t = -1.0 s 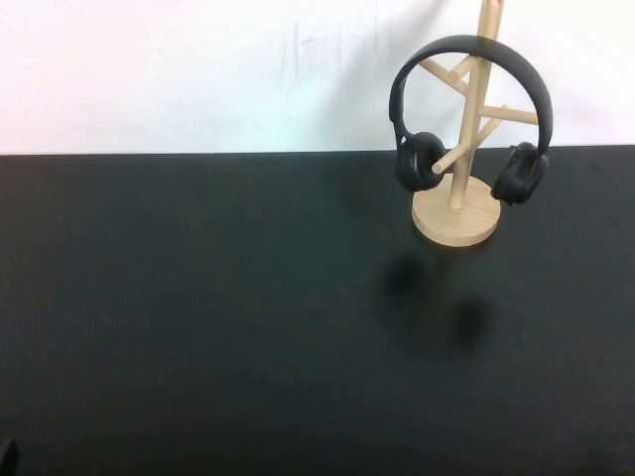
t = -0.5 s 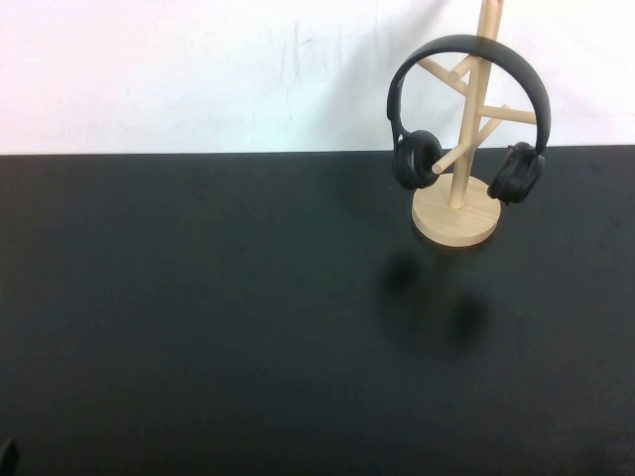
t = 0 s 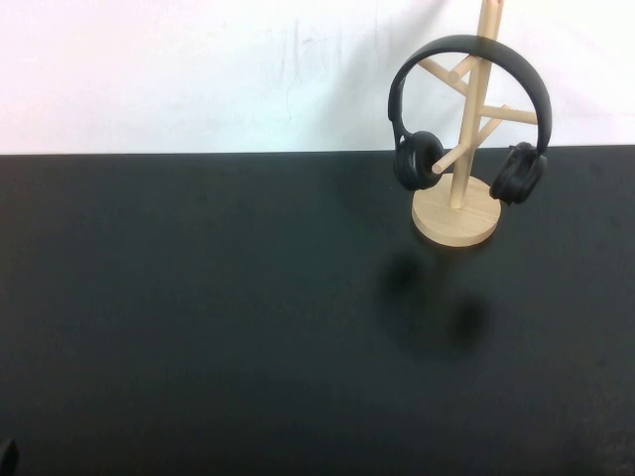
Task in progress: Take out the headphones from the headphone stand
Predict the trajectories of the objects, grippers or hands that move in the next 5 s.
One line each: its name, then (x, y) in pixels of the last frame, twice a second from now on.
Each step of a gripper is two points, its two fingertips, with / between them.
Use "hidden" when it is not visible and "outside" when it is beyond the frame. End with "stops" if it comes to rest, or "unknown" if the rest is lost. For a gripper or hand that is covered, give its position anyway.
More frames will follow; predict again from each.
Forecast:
black headphones: (469, 119) (471, 119) (470, 119) (469, 119) (469, 119) (469, 119) (469, 120) (468, 121) (461, 122) (428, 134) (318, 237)
black robot gripper: outside outside outside (593, 171)/(617, 111) (500, 95)/(516, 39) (482, 81)/(495, 27) (484, 69)/(493, 30) (492, 58)/(496, 37) (496, 45)/(498, 36) (473, 44)/(475, 35) (388, 140)/(391, 131)

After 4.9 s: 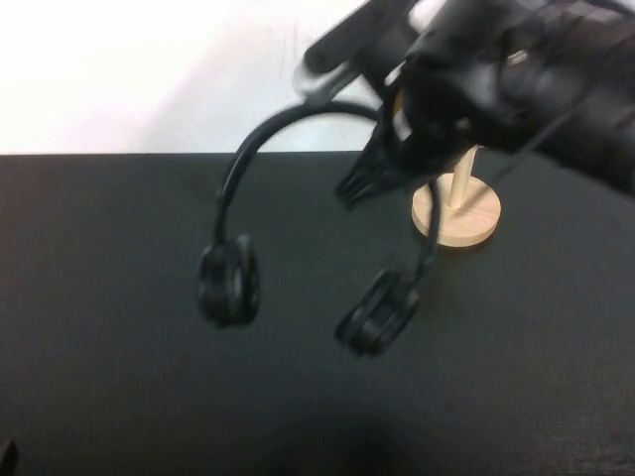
black headphones: (319, 228) (315, 274) (313, 311) (313, 326) stops
black robot gripper: (391, 126)/(394, 117) (379, 194)/(382, 185) (371, 256)/(378, 222) (380, 258)/(395, 188) (491, 176)/(514, 102) (570, 125)/(599, 48) outside outside outside outside outside

